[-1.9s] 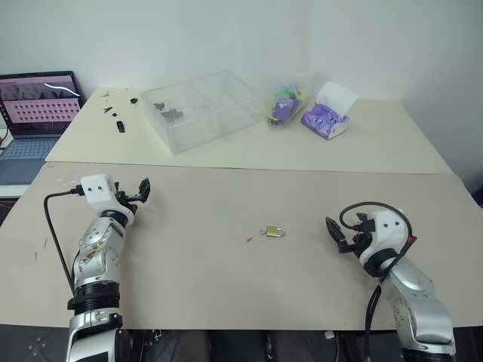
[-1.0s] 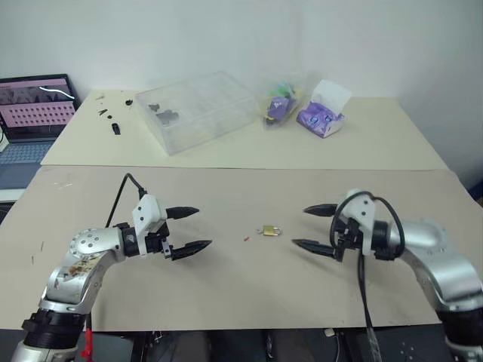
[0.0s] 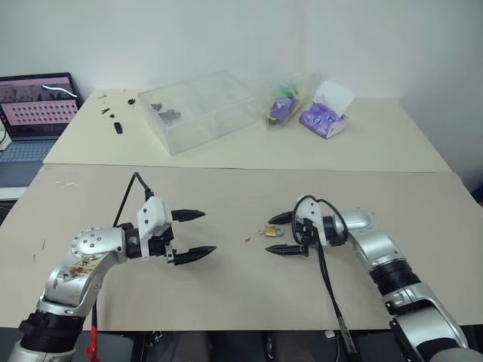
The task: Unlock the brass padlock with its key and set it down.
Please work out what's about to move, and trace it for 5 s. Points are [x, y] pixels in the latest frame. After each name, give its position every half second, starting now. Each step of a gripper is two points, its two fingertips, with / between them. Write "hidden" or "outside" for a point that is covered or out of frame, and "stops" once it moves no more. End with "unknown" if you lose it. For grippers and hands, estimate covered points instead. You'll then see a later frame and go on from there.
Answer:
brass padlock: [273, 232] [272, 235] [270, 238] [261, 230] [251, 227] [245, 236] stops
small silver key: [262, 232] [260, 235] [257, 239] [247, 230] [237, 227] [229, 237] stops
left gripper: [205, 214]/[217, 247] [205, 212]/[217, 245] [205, 210]/[218, 243] [208, 213]/[216, 237] [202, 229]/[204, 224] [217, 228]/[211, 217] [222, 231]/[219, 225] [227, 235]/[227, 233] [229, 235]/[230, 234] stops
right gripper: [268, 222]/[266, 249] [266, 227]/[264, 248] [264, 232]/[263, 246] [255, 222]/[253, 237] [244, 219]/[243, 235] [238, 227]/[236, 244] stops

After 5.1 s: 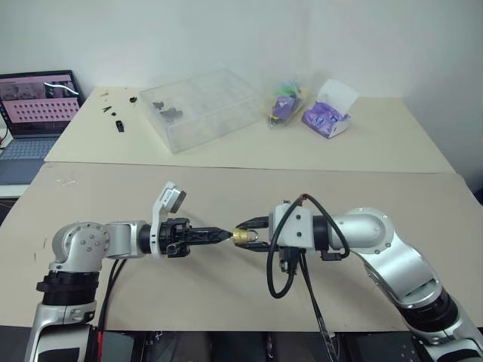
brass padlock: [244, 236] [243, 237] [247, 232] [252, 227] [256, 222] [254, 224] [250, 228] [246, 232] stops
small silver key: [228, 237] [227, 238] [231, 232] [237, 226] [241, 221] [238, 223] [234, 227] [230, 231] stops
left gripper: [232, 235]/[232, 235] [230, 237]/[232, 235] [235, 231]/[236, 231] [241, 223]/[242, 224] [245, 217]/[246, 219] [243, 219]/[243, 219] [238, 225]/[238, 222] [234, 232]/[233, 224] [235, 240]/[235, 231] [238, 240]/[240, 229] [242, 239]/[249, 227]
right gripper: [235, 227]/[235, 244] [235, 228]/[234, 245] [239, 224]/[238, 241] [245, 218]/[243, 234] [249, 214]/[247, 230] [247, 215]/[245, 232] [243, 219]/[241, 236] [238, 223]/[236, 240] stops

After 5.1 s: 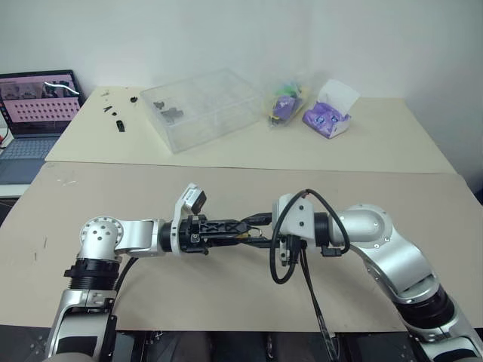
left gripper: [243, 239]/[251, 227] [239, 236]/[243, 225] [237, 238]/[243, 229] [236, 236]/[239, 232] [237, 236]/[241, 232] [240, 232]/[244, 229] [241, 230]/[247, 225] [241, 232]/[250, 223] [239, 238]/[245, 230] [239, 238]/[244, 233] [239, 238]/[243, 235]

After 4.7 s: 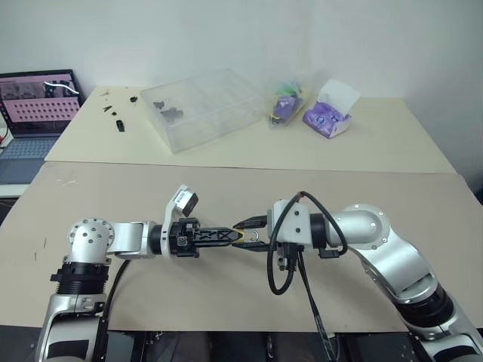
brass padlock: [242, 236] [242, 236] [239, 235] [223, 223] [223, 224] [229, 222] [230, 223] [230, 222] [229, 222] [230, 224] [226, 229]
small silver key: [226, 236] [226, 236] [223, 235] [208, 225] [208, 225] [214, 222] [215, 223] [215, 222] [215, 221] [215, 222] [211, 227]
left gripper: [239, 238]/[243, 235] [239, 238]/[243, 235] [235, 236]/[239, 234] [221, 225]/[225, 222] [221, 225]/[225, 223] [228, 223]/[232, 221] [229, 224]/[233, 221] [229, 223]/[233, 221] [228, 222]/[232, 220] [228, 224]/[232, 221] [225, 228]/[229, 226]
right gripper: [232, 227]/[232, 244] [232, 227]/[232, 244] [251, 213]/[248, 241] [262, 212]/[254, 238] [254, 219]/[250, 232] [241, 223]/[240, 225] [240, 223]/[238, 225] [248, 219]/[247, 221] [244, 218]/[243, 221] [237, 222]/[237, 224] [242, 232]/[241, 234]

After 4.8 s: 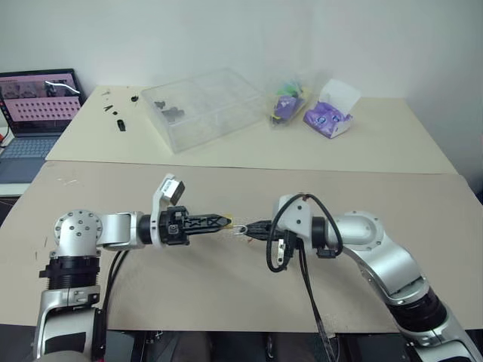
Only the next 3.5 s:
brass padlock: [229, 224] [221, 236] [213, 249] [206, 257] [203, 257] stops
small silver key: [214, 222] [207, 235] [199, 247] [193, 254] [191, 255] stops
left gripper: [228, 223]/[232, 221] [221, 235]/[224, 235] [213, 248]/[216, 248] [206, 254]/[210, 258] [197, 246]/[209, 261] [181, 228]/[196, 243] [137, 200]/[167, 202] [96, 180]/[128, 176]
right gripper: [241, 228]/[240, 232] [243, 236]/[242, 239] [245, 244]/[244, 246] [248, 249]/[247, 251] [249, 249]/[248, 251] [259, 240]/[258, 242] [297, 211]/[296, 212] [354, 201]/[352, 202]

